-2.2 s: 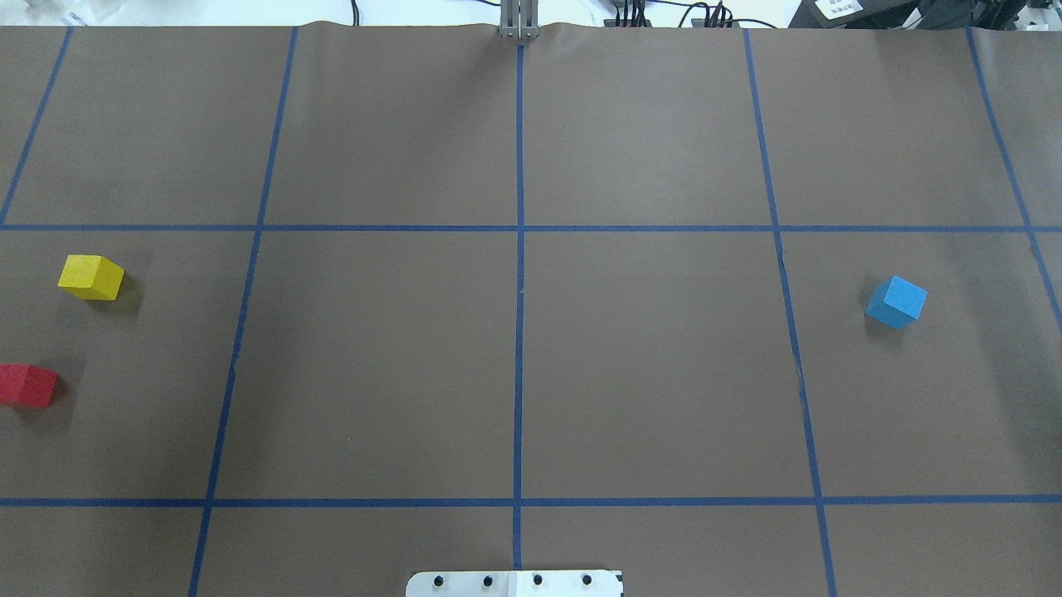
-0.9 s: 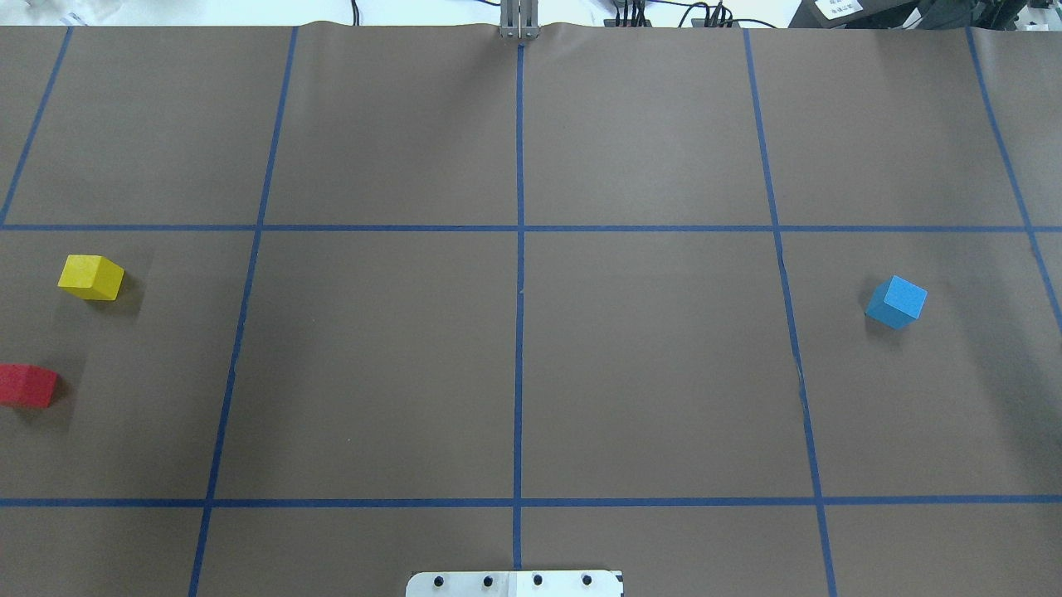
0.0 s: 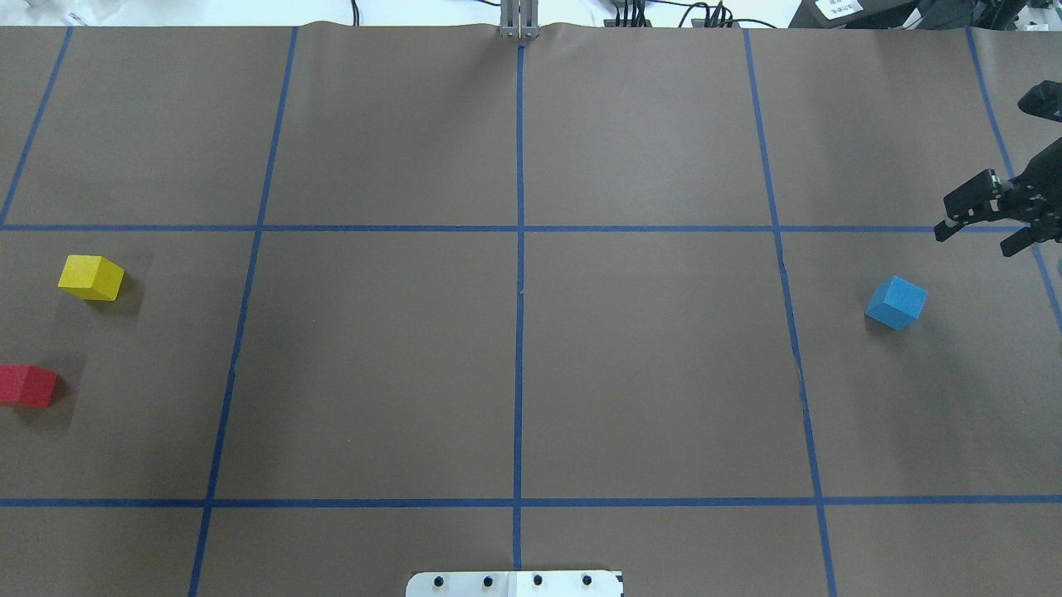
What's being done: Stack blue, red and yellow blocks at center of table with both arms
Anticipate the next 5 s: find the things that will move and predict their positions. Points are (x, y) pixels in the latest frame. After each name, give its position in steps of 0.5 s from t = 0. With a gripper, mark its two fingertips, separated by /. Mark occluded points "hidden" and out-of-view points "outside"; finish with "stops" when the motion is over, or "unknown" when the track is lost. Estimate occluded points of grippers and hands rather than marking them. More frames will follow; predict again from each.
blue block: (898, 302) (898, 302) (898, 302) (898, 302) (892, 292) (839, 275) (726, 261) (612, 247) (560, 276) (514, 303) (513, 310)
robot's right gripper: (939, 237)/(1001, 251) (902, 257)/(966, 274) (889, 280)/(952, 295) (876, 298)/(939, 312) (876, 304)/(919, 312) (840, 259)/(877, 266) (687, 239)/(724, 240) (534, 276)/(570, 274) (505, 305)/(541, 304) (500, 306)/(536, 309) (497, 314)/(532, 315)

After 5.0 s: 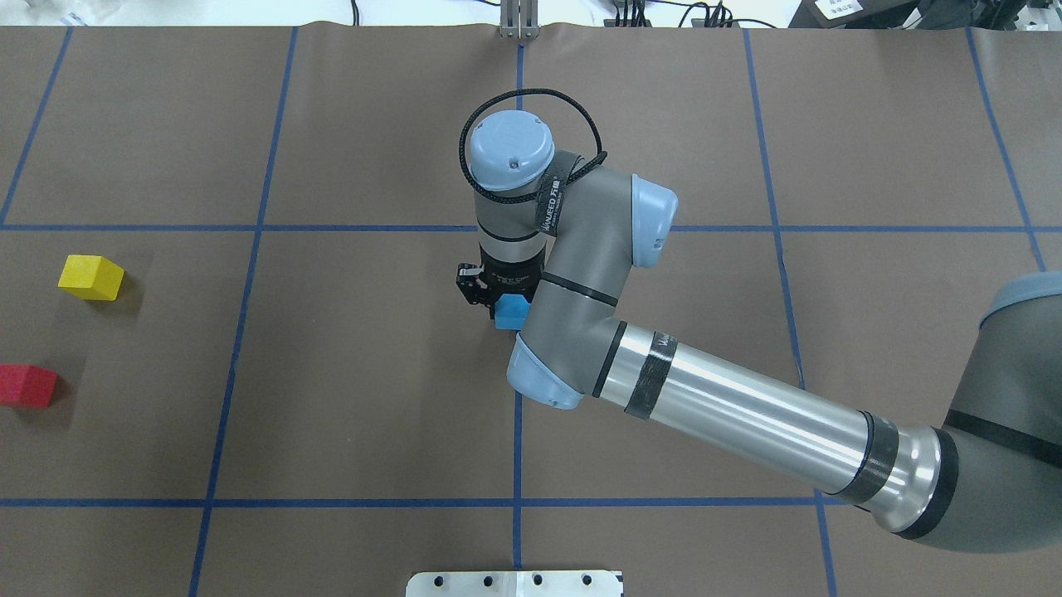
red block: (25, 385) (25, 385) (25, 385) (25, 385) (25, 385) (25, 385) (25, 385) (25, 385) (31, 385) (73, 368) (182, 321)
robot's left gripper: outside outside outside outside outside outside/(16, 345) outside/(39, 375) outside/(50, 390) (13, 392)/(51, 391) (41, 389)/(81, 387) (166, 327)/(209, 325)
robot's right gripper: (497, 313)/(532, 315) (489, 313)/(533, 315) (470, 286)/(533, 290) (557, 198)/(620, 208) (663, 162)/(726, 165) (692, 165)/(753, 166) (697, 170)/(758, 171) (701, 175)/(762, 176) (704, 177)/(764, 178) (707, 181)/(768, 181) (718, 186)/(778, 185)

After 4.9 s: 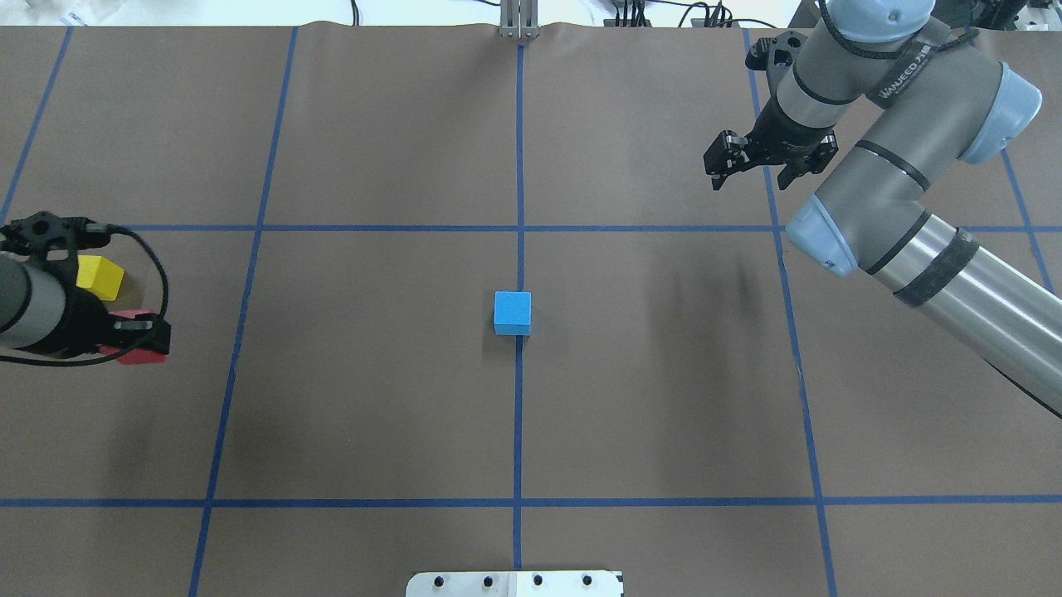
red block: (136, 337) (298, 289) (450, 272) (482, 286) (507, 298) stops
robot's left gripper: (123, 348)/(165, 346) (288, 294)/(330, 290) (438, 276)/(478, 271) (481, 284)/(520, 284) (490, 306)/(527, 308) (494, 309)/(532, 312) (496, 308)/(534, 310) (495, 304)/(532, 306) (496, 303)/(534, 305) (485, 298)/(549, 301) (436, 260)/(507, 259)
robot's right gripper: (716, 186)/(776, 185) (723, 183)/(783, 182) (773, 167)/(834, 165) (872, 159)/(934, 159) (908, 168)/(970, 168) stops

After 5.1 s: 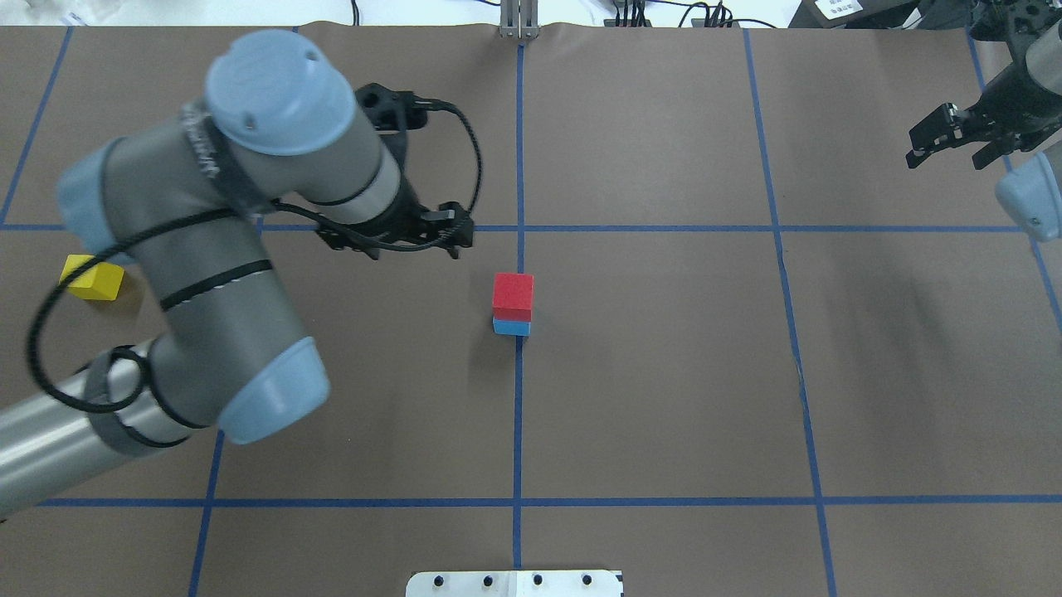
yellow block: (91, 277) (91, 277) (91, 277) (91, 277) (91, 277) (91, 277) (91, 277) (91, 277) (93, 277) (101, 278) (154, 244)
robot's left gripper: (390, 252)/(463, 251) (142, 228)/(217, 236) (34, 248)/(102, 259) (30, 261)/(93, 270) (42, 261)/(103, 268) (55, 257)/(115, 260) (58, 257)/(118, 260) (64, 261)/(123, 264) (75, 268)/(129, 272) (99, 276)/(131, 279) (136, 231)/(172, 231)

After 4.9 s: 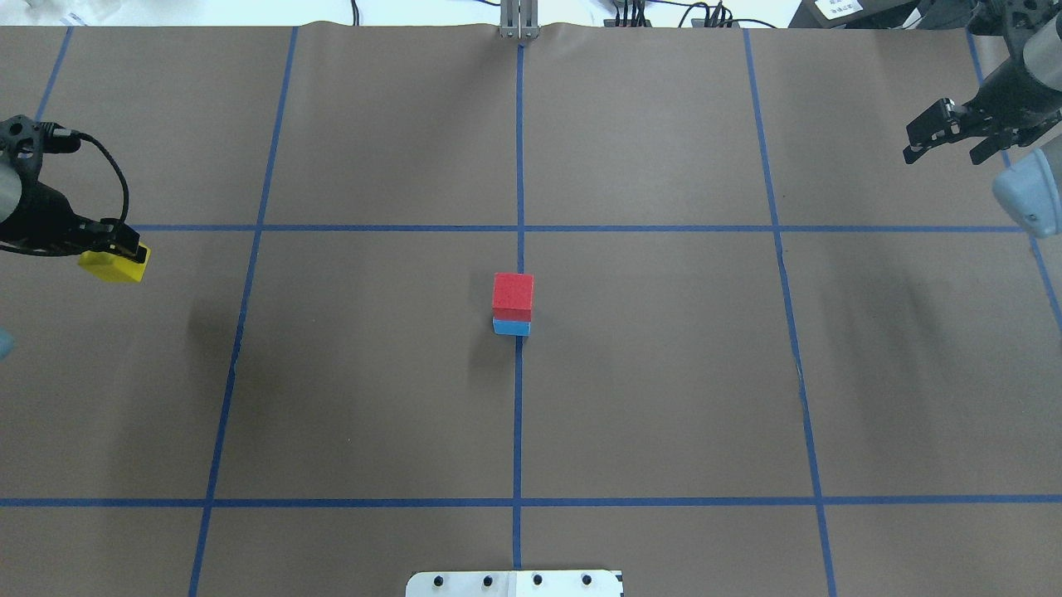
yellow block: (114, 260) (251, 205) (428, 247) (500, 264) (512, 272) (511, 279) stops
robot's left gripper: (113, 253)/(147, 254) (241, 197)/(281, 197) (418, 243)/(458, 242) (493, 262)/(532, 261) (495, 271)/(534, 270) (495, 277)/(533, 277) (488, 281)/(536, 280) (480, 275)/(548, 273) (370, 247)/(441, 250) (104, 245)/(175, 256) outside
robot's right gripper: (908, 160)/(970, 160) (907, 159)/(970, 159) (907, 159)/(969, 159) (907, 159)/(969, 159) (909, 160)/(971, 161) (909, 161)/(971, 161) (909, 161)/(971, 161) (909, 161)/(971, 161) (916, 161)/(978, 159) (938, 156)/(1003, 150) (990, 148)/(1056, 148)

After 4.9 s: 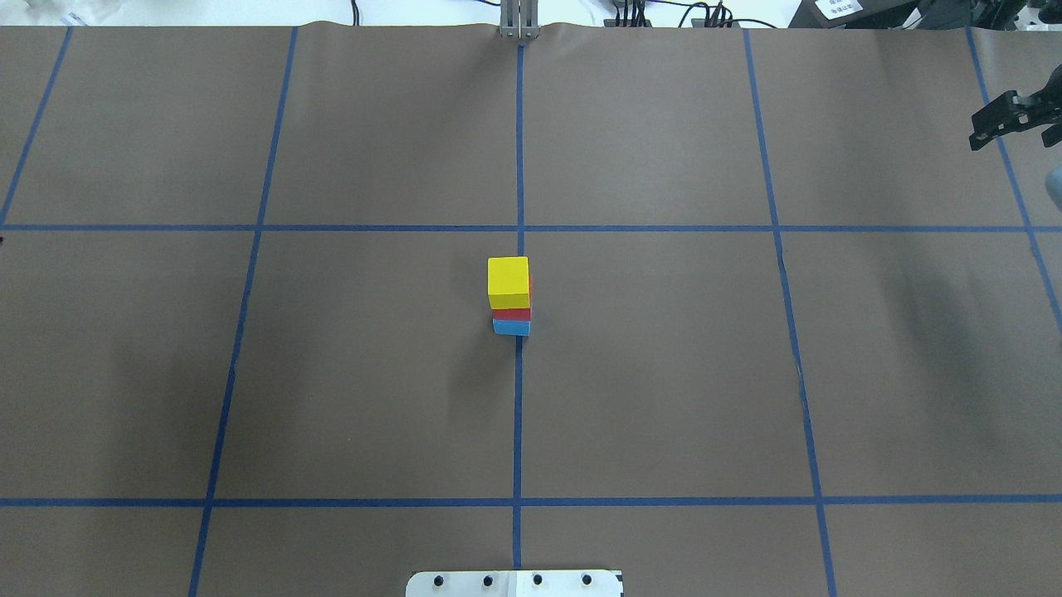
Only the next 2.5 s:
robot's left gripper: outside/(3, 245) outside outside stops
robot's right gripper: (974, 146)/(1041, 143) (1033, 157)/outside outside outside outside outside

